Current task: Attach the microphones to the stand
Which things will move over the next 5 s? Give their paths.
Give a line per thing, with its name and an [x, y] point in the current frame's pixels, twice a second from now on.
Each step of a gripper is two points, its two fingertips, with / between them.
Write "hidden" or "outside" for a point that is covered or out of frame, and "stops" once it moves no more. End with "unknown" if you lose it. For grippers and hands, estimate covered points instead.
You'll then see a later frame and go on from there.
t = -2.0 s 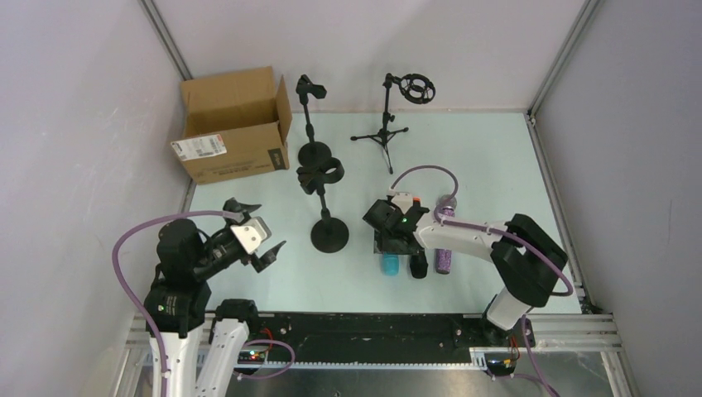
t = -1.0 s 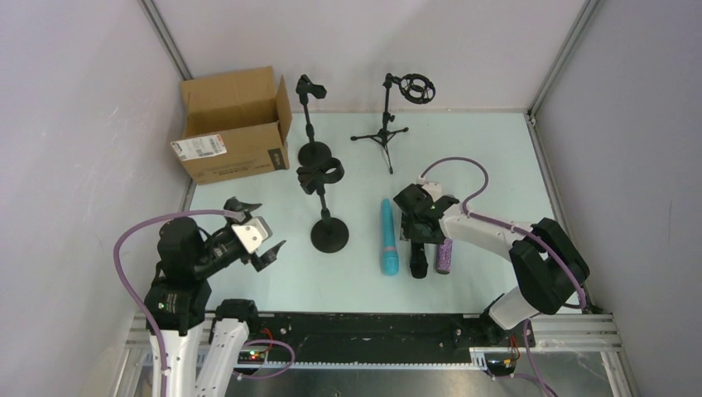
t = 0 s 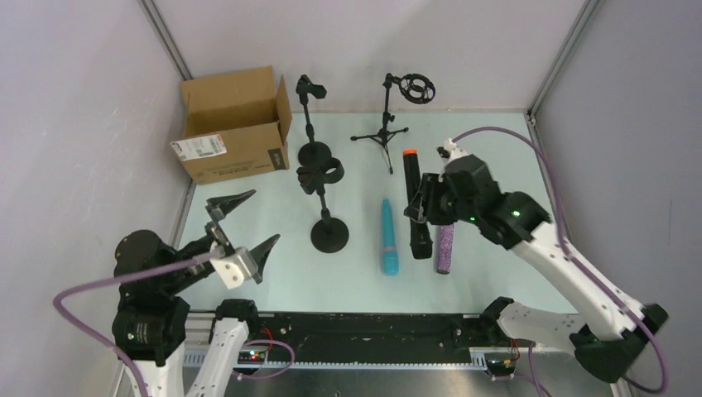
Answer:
black microphone with orange tip: [417, 205] [368, 228] [327, 238] [310, 249] [307, 247] [305, 244] [289, 190] [273, 132] [287, 134] [296, 144] [300, 145]
robot's left gripper: [258, 190]/[280, 232] [277, 203]/[282, 221] [283, 210]/[288, 221] [282, 199]/[286, 212] [282, 198]/[283, 205] [281, 196]/[282, 202] [271, 179]/[276, 191] [257, 141]/[269, 154] [286, 168]/[294, 180] [296, 182]/[303, 195] [299, 181]/[305, 195]
robot's right gripper: [407, 212]/[419, 213] [364, 241]/[371, 236] [319, 252]/[328, 247] [301, 264]/[310, 259] [298, 258]/[306, 254] [297, 247]/[306, 245] [331, 143]/[347, 148] [383, 150]/[396, 142] [326, 179]/[338, 146] [287, 160]/[295, 127] [281, 146]/[284, 135]

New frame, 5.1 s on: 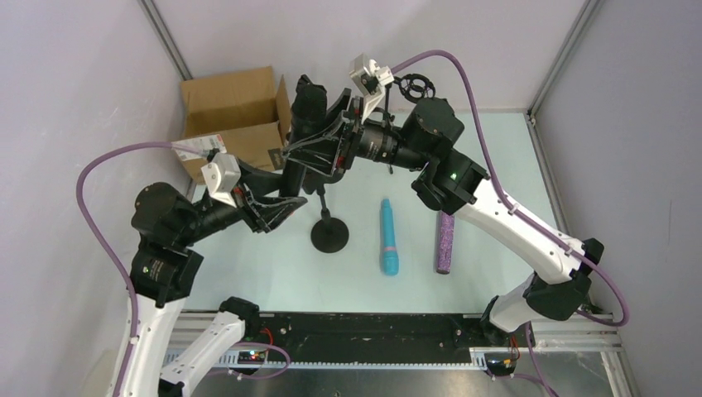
black microphone with orange tip: [301, 145] [310, 135] [319, 125] [326, 116] [323, 117] [319, 118] [318, 121] [317, 123] [317, 123] [317, 123] [319, 133]
robot's left gripper: [297, 177]/[307, 196] [286, 165]/[310, 195] [295, 162]/[312, 195] [300, 162]/[314, 195] [303, 161]/[314, 192] [306, 161]/[314, 189] [305, 160]/[315, 190] [305, 161]/[314, 188] [304, 159]/[315, 192] [306, 161]/[315, 190] [312, 175]/[313, 182]
robot's right gripper: [282, 148]/[286, 135] [311, 121]/[320, 108] [316, 115]/[328, 102] [308, 114]/[320, 101] [303, 120]/[314, 107] [301, 116]/[312, 103] [297, 125]/[309, 112] [299, 125]/[310, 111] [299, 126]/[310, 112] [299, 126]/[310, 112] [301, 131]/[312, 118]

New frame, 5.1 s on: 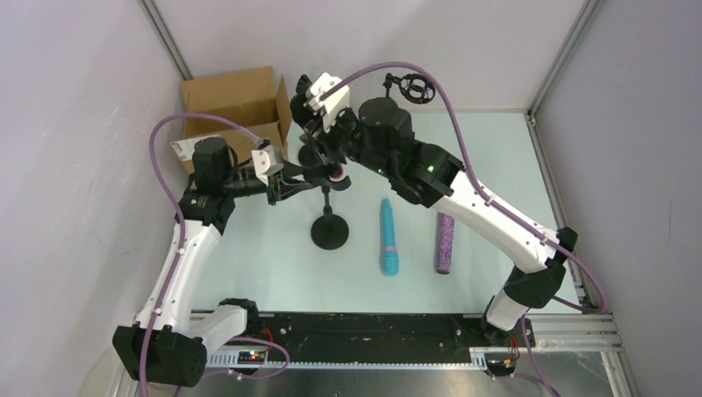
black microphone with orange tip: [319, 134] [331, 161] [328, 154] [328, 152] [327, 149] stops
robot's left gripper: [311, 175]/[313, 182] [310, 173]/[313, 185] [308, 169]/[314, 189] [300, 157]/[314, 189] [302, 153]/[316, 186] [318, 158]/[329, 191] [323, 146]/[333, 176] [302, 150]/[320, 183] [298, 183]/[318, 209] [314, 173]/[327, 192] [321, 183]/[327, 193]
robot's right gripper: [302, 136]/[313, 122] [316, 160]/[326, 149] [312, 152]/[324, 141] [312, 152]/[325, 140] [306, 151]/[336, 124] [361, 157]/[394, 134] [365, 177]/[396, 157] [370, 172]/[402, 153] [377, 170]/[409, 152] [382, 169]/[412, 152] [384, 169]/[414, 151]

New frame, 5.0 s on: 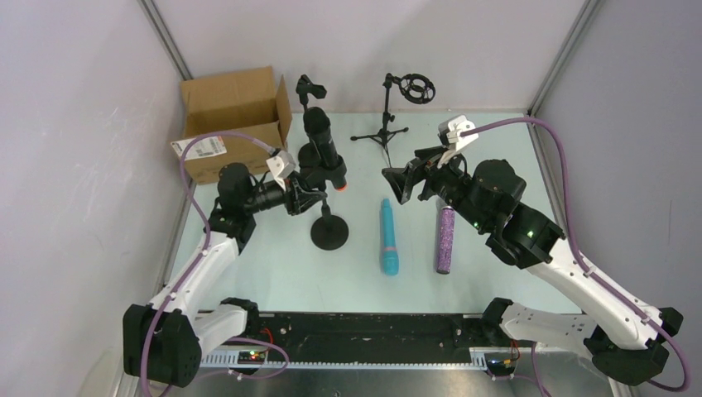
black microphone with orange tip: [327, 147] [327, 146] [319, 149] [315, 150] [310, 148] [287, 140] [243, 129] [232, 120] [220, 120] stops
round-base stand with ring holder: [325, 204] [324, 203] [321, 203] [319, 203] [313, 202] [290, 197] [250, 188] [243, 179] stops
robot's left gripper: [321, 184]/[327, 193] [323, 185]/[325, 190] [316, 186]/[319, 191] [314, 188]/[317, 193] [313, 188]/[316, 193] [280, 179]/[284, 183] [240, 168]/[244, 170] [240, 172]/[240, 172] [239, 177]/[239, 177] [228, 173]/[245, 184] [226, 190]/[252, 205]
robot's right gripper: [384, 168]/[414, 151] [384, 170]/[413, 153] [373, 182]/[401, 166] [329, 236]/[346, 220] [313, 209]/[319, 203] [283, 201]/[288, 195] [242, 185]/[247, 180] [240, 185]/[244, 180] [244, 209]/[261, 192] [263, 206]/[283, 188] [320, 109]/[346, 102]

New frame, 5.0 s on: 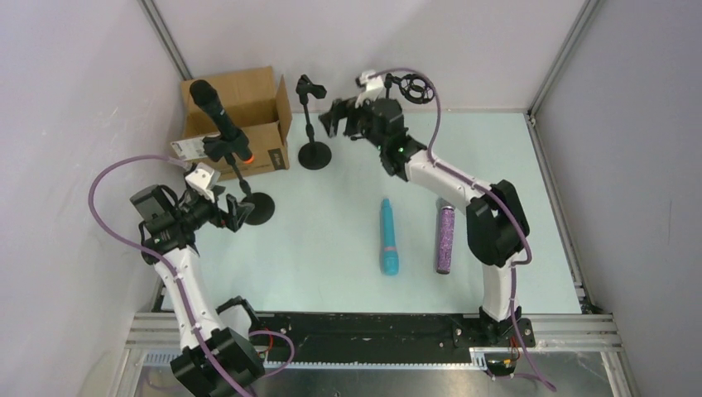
round-base stand with spring clip: [313, 125] [313, 125] [313, 125] [313, 132] [315, 169] [324, 201] [334, 220] [341, 225] stops
robot's left gripper: [226, 188]/[253, 204] [219, 199]/[246, 209] [216, 190]/[243, 201] [214, 182]/[242, 194] [225, 179]/[252, 199] [237, 182]/[262, 207] [262, 193]/[283, 223] stops
robot's right gripper: [319, 118]/[345, 109] [312, 104]/[333, 92] [310, 96]/[319, 89] [315, 95]/[317, 93] [316, 127]/[318, 125] [316, 176]/[319, 172] [337, 190]/[339, 186] [340, 195]/[352, 181] [362, 180]/[387, 160] [387, 223]/[416, 220] [375, 242]/[402, 239]

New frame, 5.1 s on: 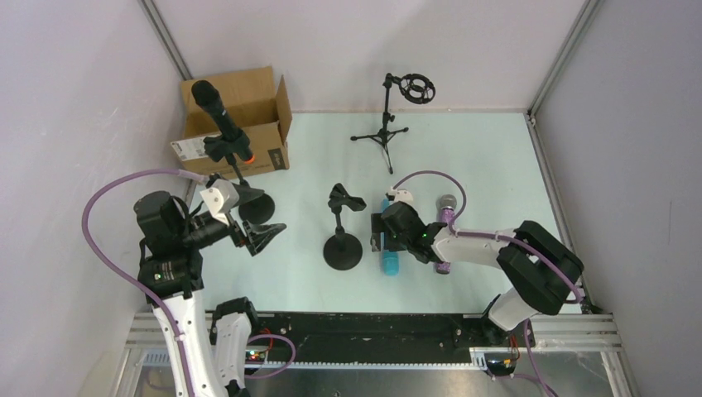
blue microphone: [389, 238] [399, 225] [429, 195] [353, 208] [316, 223] [297, 235] [292, 235] [289, 229] [281, 207] [265, 172] [252, 150]
robot's left gripper: [265, 191]/[285, 222] [265, 190]/[285, 222] [262, 189]/[283, 233] [268, 205]/[279, 228] [270, 202]/[276, 216] [270, 193]/[275, 207] [273, 199]/[274, 203] [272, 196]/[274, 202] [260, 183]/[266, 196] [267, 181]/[275, 193] [270, 180]/[277, 192]
robot's right gripper: [373, 241]/[397, 239] [390, 241]/[400, 240] [422, 199]/[431, 197] [345, 214]/[352, 210] [312, 234]/[317, 230] [293, 247]/[299, 243] [286, 244]/[292, 240] [292, 209]/[306, 203] [360, 130]/[378, 117] [352, 182]/[363, 159] [294, 195]/[298, 158]

